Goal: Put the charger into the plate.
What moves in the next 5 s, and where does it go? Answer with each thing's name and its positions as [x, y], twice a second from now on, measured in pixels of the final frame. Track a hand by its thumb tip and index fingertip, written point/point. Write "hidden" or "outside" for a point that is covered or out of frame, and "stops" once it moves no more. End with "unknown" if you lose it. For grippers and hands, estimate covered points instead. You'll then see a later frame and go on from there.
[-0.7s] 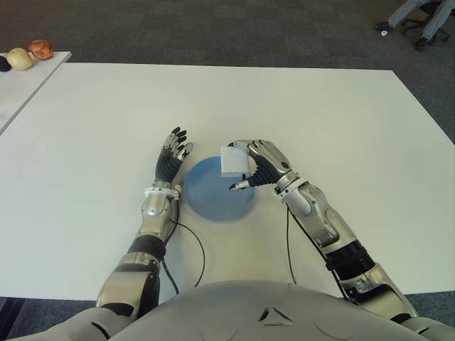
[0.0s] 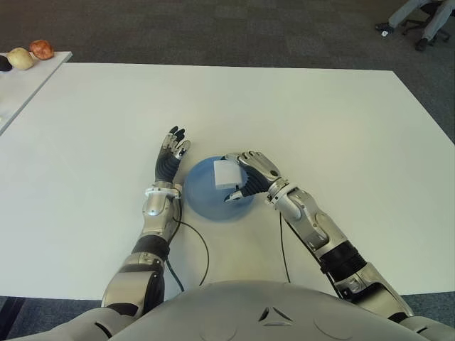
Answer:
white charger: [227, 175] [226, 177] [226, 181] [227, 186] [227, 191] stops
right robot hand: [225, 200]/[221, 158] [224, 202]/[219, 161] [222, 202]/[217, 161] [218, 200]/[215, 160] [214, 198]/[212, 159] [214, 197]/[212, 159] [215, 197]/[213, 159] [225, 176]/[230, 140] [244, 133]/[263, 100] [245, 143]/[267, 113] [245, 148]/[267, 121]

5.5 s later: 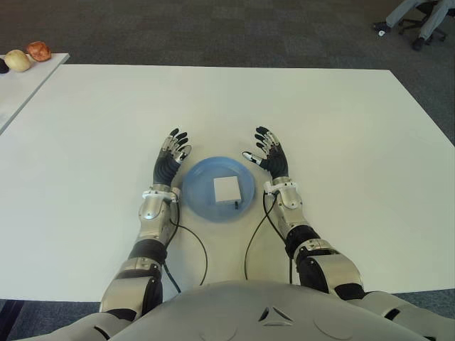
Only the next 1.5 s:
right robot hand: [242, 153]/[260, 127] [246, 147]/[262, 125] [248, 142]/[261, 125] [249, 141]/[262, 125]

